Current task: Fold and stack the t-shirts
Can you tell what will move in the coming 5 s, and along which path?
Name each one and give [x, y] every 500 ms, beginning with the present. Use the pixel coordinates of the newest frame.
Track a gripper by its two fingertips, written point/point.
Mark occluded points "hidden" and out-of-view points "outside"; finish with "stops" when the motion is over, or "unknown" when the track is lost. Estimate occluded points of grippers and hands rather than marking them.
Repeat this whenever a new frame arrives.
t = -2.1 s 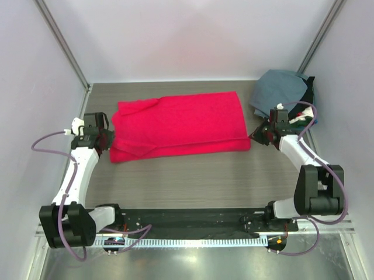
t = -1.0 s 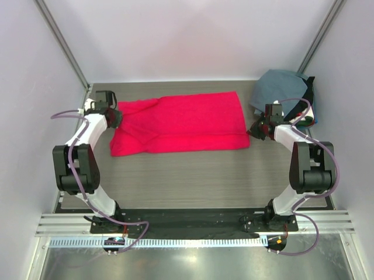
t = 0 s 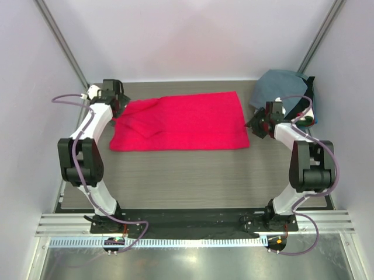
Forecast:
red t-shirt: [181, 123] [181, 123] [181, 123] [182, 123] [182, 123] [183, 123] [183, 123] [185, 119] [181, 111] [180, 104] [182, 96]
robot's left gripper: [114, 120]/[124, 104] [114, 150]/[122, 134] [117, 156]/[123, 140] [119, 157]/[122, 147] [122, 156]/[125, 148] [124, 150]/[124, 149] [121, 144]/[121, 144] [121, 145]/[121, 145] [84, 94]/[84, 94] [79, 88]/[79, 87] [95, 52]/[95, 52]
robot's right gripper: [246, 126]/[253, 132] [237, 143]/[246, 150] [239, 144]/[245, 151] [247, 146]/[248, 146] [247, 147]/[247, 147] [249, 143]/[249, 143] [252, 138]/[252, 139] [253, 135]/[253, 135] [288, 85]/[289, 85] [288, 81]/[288, 81] [273, 55]/[273, 55]

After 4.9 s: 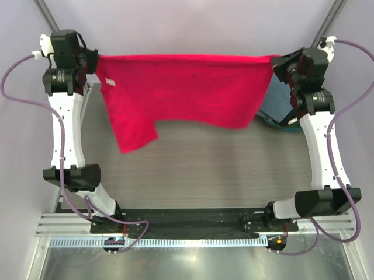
red t-shirt: [182, 93] [182, 108] [182, 124] [184, 137] [185, 142] stops
robot's left gripper: [97, 54]/[97, 54] [118, 98]/[118, 97] [122, 141]/[122, 141] [122, 164]/[122, 163] [116, 180]/[122, 168] [120, 153]/[133, 138] [128, 123]/[140, 109] [126, 107]/[140, 96] [123, 102]/[138, 92] [128, 99]/[141, 93] [139, 100]/[146, 97]
robot's right gripper: [273, 60]/[273, 60] [254, 91]/[254, 91] [249, 139]/[249, 139] [256, 154]/[256, 155] [259, 161]/[263, 166] [252, 143]/[258, 148] [237, 109]/[244, 111] [238, 109]/[246, 110] [240, 109]/[243, 110] [240, 108]/[240, 108] [240, 107]/[240, 107]

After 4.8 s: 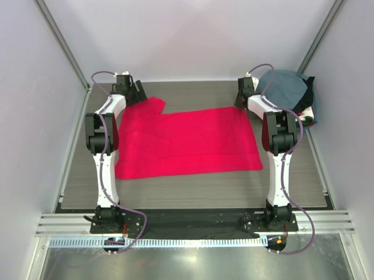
red t-shirt: [186, 141] [186, 141] [186, 141] [186, 141] [186, 141] [186, 141] [186, 141] [187, 142] [187, 144] [187, 148] [188, 150]
robot's left gripper: [134, 103]/[147, 98] [139, 103]/[148, 100] [141, 102]/[151, 100] [138, 103]/[152, 103] [140, 102]/[151, 103] [146, 104]/[146, 104] [147, 101]/[148, 101] [145, 104]/[146, 104] [144, 110]/[145, 110] [137, 122]/[137, 122] [136, 125]/[136, 125]
robot's right gripper: [240, 107]/[240, 107] [240, 107]/[240, 107] [240, 107]/[240, 107] [240, 107]/[240, 107] [240, 107]/[240, 107] [241, 108]/[241, 108] [242, 110]/[242, 110] [245, 107]/[245, 107] [248, 114]/[248, 114] [249, 122]/[249, 122] [250, 128]/[250, 128]

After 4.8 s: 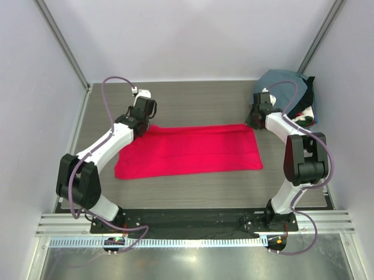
robot's left gripper: [137, 123]/[137, 123] [134, 130]/[134, 130] [133, 141]/[134, 141] [134, 147]/[134, 147] [133, 150]/[133, 150] [133, 150]/[134, 150] [134, 150]/[134, 150] [139, 154]/[139, 154] [138, 154]/[147, 156] [118, 141]/[140, 135] [119, 141]/[129, 134]
robot's right gripper: [249, 125]/[249, 126] [251, 130]/[251, 130] [250, 140]/[252, 141] [250, 139]/[258, 144] [250, 139]/[257, 144] [251, 144]/[255, 146] [254, 137]/[254, 137] [257, 137]/[257, 137] [254, 135]/[260, 140] [232, 128]/[241, 132] [174, 135]/[180, 136]

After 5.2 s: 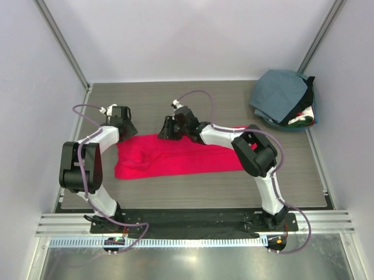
robot's left gripper: [124, 138]/[133, 133] [112, 144]/[118, 138] [106, 137]/[115, 128] [130, 141]/[137, 135] [128, 143]/[137, 137] [125, 144]/[134, 138] [124, 142]/[133, 136] [122, 141]/[133, 132] [123, 146]/[134, 137] stops
robot's right gripper: [159, 137]/[164, 137] [160, 137]/[164, 138] [154, 139]/[161, 139] [152, 148]/[158, 148] [148, 152]/[154, 152] [152, 163]/[157, 163] [166, 179]/[170, 177] [143, 159]/[150, 159] [131, 159]/[138, 160] [124, 172]/[130, 172] [121, 180]/[129, 178]

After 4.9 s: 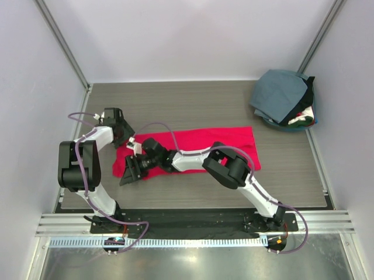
red t-shirt: [185, 152] [185, 152] [185, 152] [184, 153] [184, 153] [184, 153] [184, 153] [185, 152] [191, 146] [202, 152] [202, 151]
robot's left gripper: [122, 144]/[132, 136] [122, 144]/[132, 136] [122, 144]/[132, 136] [122, 142]/[131, 134] [120, 143]/[131, 134] [113, 140]/[126, 128] [129, 161]/[141, 148] [128, 163]/[139, 152] [147, 121]/[157, 112] [188, 104]/[200, 96] [170, 93]/[187, 87]
robot's right gripper: [121, 184]/[129, 181] [120, 156]/[128, 154] [122, 164]/[130, 162] [118, 188]/[125, 185] [131, 174]/[138, 171] [217, 147]/[223, 148] [247, 159]/[247, 159] [247, 164]/[247, 164] [213, 185]/[213, 185] [178, 164]/[183, 164] [214, 134]/[221, 136]

